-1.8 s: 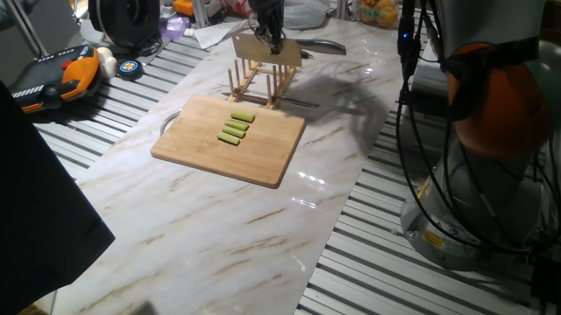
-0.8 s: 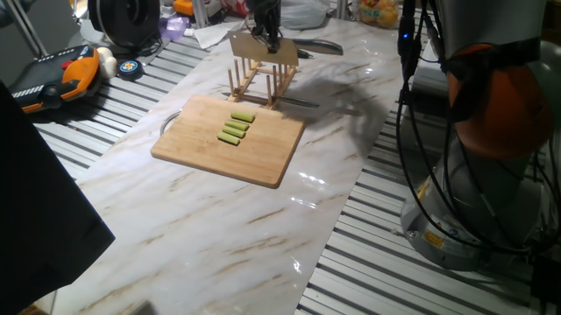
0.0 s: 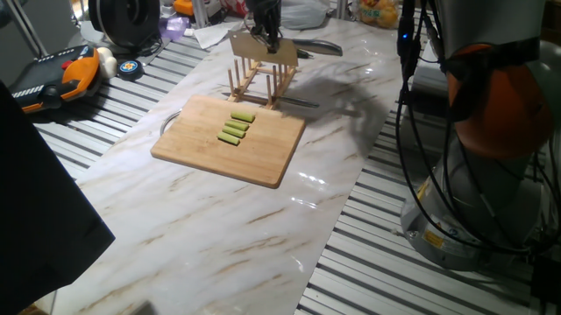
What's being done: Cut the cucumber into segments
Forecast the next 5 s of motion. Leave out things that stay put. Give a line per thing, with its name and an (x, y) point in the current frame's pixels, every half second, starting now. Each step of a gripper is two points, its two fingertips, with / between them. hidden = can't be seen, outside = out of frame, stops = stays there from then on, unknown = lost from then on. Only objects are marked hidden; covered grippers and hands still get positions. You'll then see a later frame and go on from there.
steel cleaver: (278, 48) (278, 47) (278, 46) (276, 47) (273, 52) (268, 57) (263, 63) (261, 68) stops
gripper: (276, 49)/(276, 49) (276, 49)/(276, 49) (277, 47)/(277, 47) (276, 48)/(277, 47) (273, 54)/(273, 54) (269, 58)/(270, 57) (263, 62)/(264, 61) (261, 69)/(262, 69) (262, 72)/(263, 71) (262, 74)/(262, 74) (260, 76)/(264, 72)

